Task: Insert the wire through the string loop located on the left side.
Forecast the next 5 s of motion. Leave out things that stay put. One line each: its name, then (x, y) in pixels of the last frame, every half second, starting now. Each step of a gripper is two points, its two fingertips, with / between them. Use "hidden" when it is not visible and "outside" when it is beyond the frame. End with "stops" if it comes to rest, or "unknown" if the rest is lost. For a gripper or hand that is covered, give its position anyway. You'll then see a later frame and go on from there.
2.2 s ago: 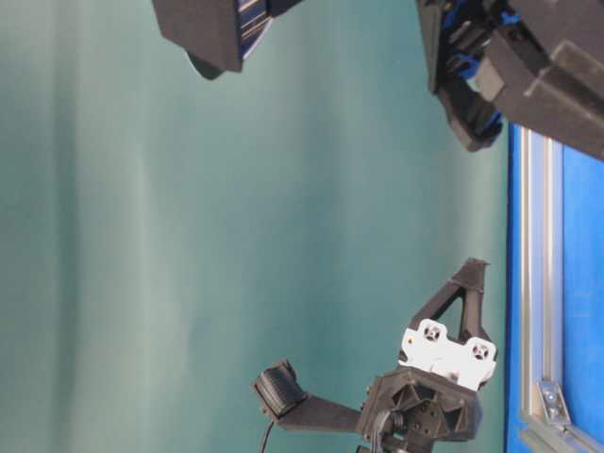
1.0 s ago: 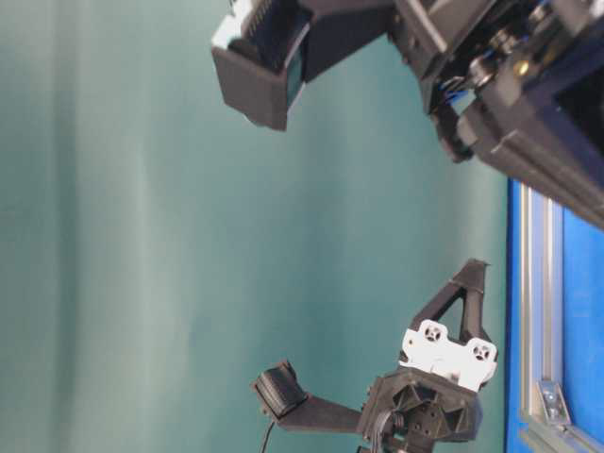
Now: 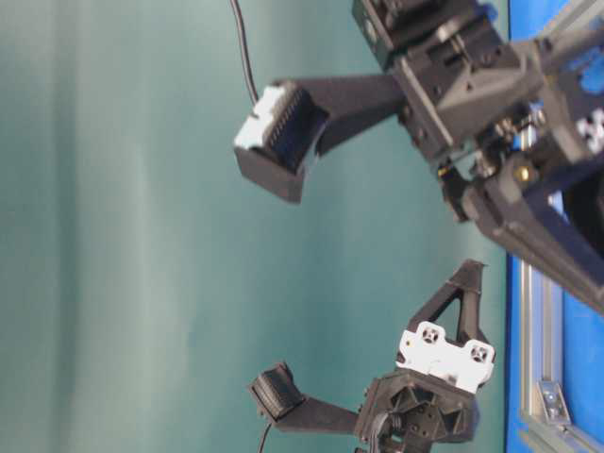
left gripper: (477, 260)/(477, 260) (477, 260)/(477, 260) (477, 260)/(477, 260) (477, 260)/(477, 260) (477, 260)/(477, 260) (477, 260)/(477, 260) (477, 261)/(477, 261) (478, 263)/(478, 263) (478, 283)/(478, 283) (478, 304)/(478, 304) (478, 325)/(478, 325)

